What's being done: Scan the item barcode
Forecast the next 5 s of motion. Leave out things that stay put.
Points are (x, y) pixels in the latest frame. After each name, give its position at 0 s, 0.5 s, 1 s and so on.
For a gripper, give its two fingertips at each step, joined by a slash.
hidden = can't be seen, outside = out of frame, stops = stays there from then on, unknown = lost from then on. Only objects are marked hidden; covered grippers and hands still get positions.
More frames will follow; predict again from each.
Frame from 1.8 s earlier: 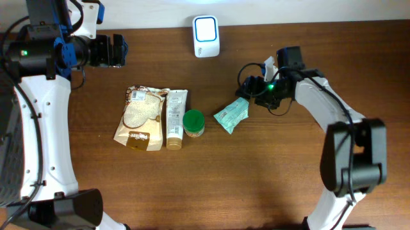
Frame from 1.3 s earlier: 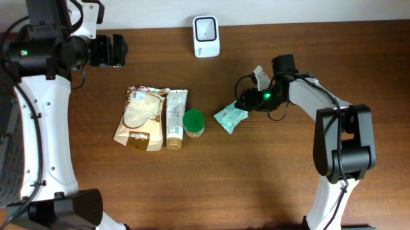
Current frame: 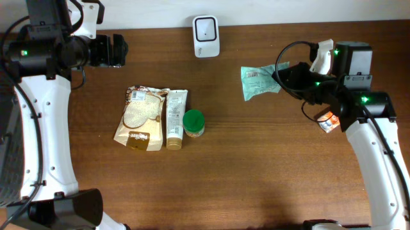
teal packet: (263, 80) (240, 39) hidden (209, 8) (230, 29) (265, 64) (300, 98) (310, 109) (312, 112) stops
robot's right gripper: (275, 76)/(276, 76) (250, 32)/(251, 32) outside (207, 6)/(207, 6) (207, 5)/(207, 5) (258, 14)/(258, 14) (318, 86)/(318, 86) (322, 106)/(333, 110) (224, 85)/(252, 79) (173, 119)/(198, 105) (180, 121)/(202, 116)

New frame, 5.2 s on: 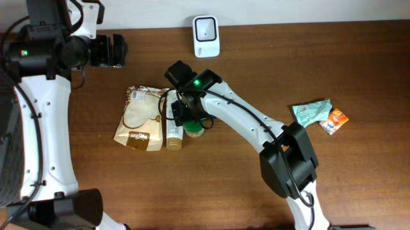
green-lidded jar: (193, 123) (203, 123) (208, 121) (213, 118) (215, 117) (216, 115) (207, 97) (211, 70) (210, 39) (206, 6) (206, 6)
robot's right gripper: (179, 120)/(202, 115) (191, 124)/(208, 117) (202, 130)/(205, 104) (202, 105)/(224, 91) (201, 117)/(225, 105) (206, 118)/(223, 109) (200, 80)/(212, 79) (229, 48)/(233, 55) (201, 10)/(217, 1) (202, 16)/outside (203, 19)/(209, 2)

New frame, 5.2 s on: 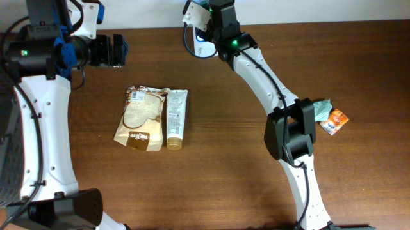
green-lidded jar: (206, 6) (232, 77) (265, 83) (295, 87) stops
white tube with gold cap: (176, 119) (176, 119) (176, 119) (176, 119) (177, 119) (179, 119) (183, 116) (189, 106) (189, 107) (189, 106) (191, 102)
robot's right gripper: (201, 20)/(209, 4) (223, 74)/(238, 66) (290, 82)/(306, 85) (287, 80)/(309, 85) (229, 68)/(255, 69) (150, 118)/(164, 116) (168, 139)/(184, 136) (207, 90)/(222, 91) (180, 104)/(199, 109) (183, 110)/(191, 111) (195, 109)/(195, 109)

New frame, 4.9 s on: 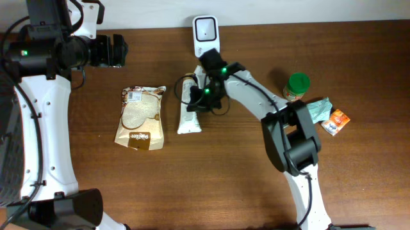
white tube with gold cap: (189, 104) (197, 101) (209, 107) (204, 107) (208, 89) (222, 57) hidden (216, 31) (217, 40) (250, 80) (277, 120)
robot's right gripper: (189, 109)/(189, 109) (200, 86)/(200, 85) (210, 110)/(210, 110) (202, 115)/(203, 115) (203, 85)/(204, 85) (218, 68)/(218, 68) (218, 28)/(219, 28) (231, 34)/(232, 34) (223, 35)/(224, 35) (252, 82)/(252, 82) (284, 126)/(284, 126)

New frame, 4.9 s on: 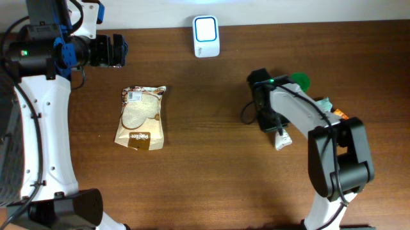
teal packet: (313, 113) hidden (329, 112) stops
green-lidded jar: (297, 86) hidden (315, 86) stops
white tube with gold cap: (274, 120) (298, 119) (306, 118) stops
beige and brown grain pouch: (140, 118) (140, 118) (140, 118) (140, 118) (146, 119) (163, 122) (183, 124) stops
small orange packet: (335, 122) hidden (344, 129) stops
robot's left gripper: (91, 45)/(127, 48) (91, 45)/(127, 48) (91, 45)/(127, 48) (85, 64)/(97, 63) (77, 84)/(91, 79) (100, 94)/(107, 91) (170, 116)/(170, 116) (178, 126)/(178, 126) (170, 126)/(170, 126) (163, 122)/(163, 122) (165, 123)/(165, 123)
robot's right gripper: (278, 126)/(278, 126) (264, 107)/(293, 104) (162, 99)/(181, 97) (154, 104)/(170, 106) (146, 118)/(158, 117) (190, 122)/(190, 122) (190, 122)/(200, 123) (188, 105)/(197, 108) (187, 111)/(190, 112) (189, 112)/(191, 113) (176, 116)/(179, 116)

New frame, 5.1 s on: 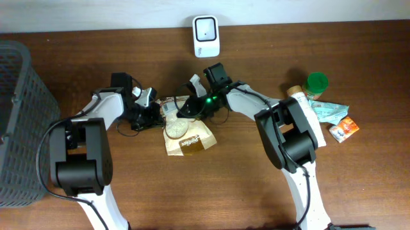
beige and brown grain pouch: (186, 127) (216, 101) (235, 86) (217, 51) (218, 102) (211, 126) (212, 126) (211, 126) (207, 126) (211, 98) (215, 93)
robot's left gripper: (165, 123)/(165, 123) (135, 85)/(138, 85) (119, 89)/(144, 83) (118, 89)/(144, 83) (118, 89)/(144, 83) (122, 87)/(147, 82) (182, 120)/(182, 120) (196, 130)/(196, 130) (196, 131)/(196, 131) (122, 100)/(145, 92) (116, 102)/(142, 91)
robot's right gripper: (179, 116)/(181, 116) (207, 92)/(207, 92) (227, 73)/(228, 73) (214, 43)/(214, 43) (209, 89)/(209, 89) (212, 113)/(212, 113) (217, 116)/(223, 118) (208, 126)/(216, 129) (199, 128)/(200, 129) (200, 101)/(200, 101) (203, 97)/(204, 97)

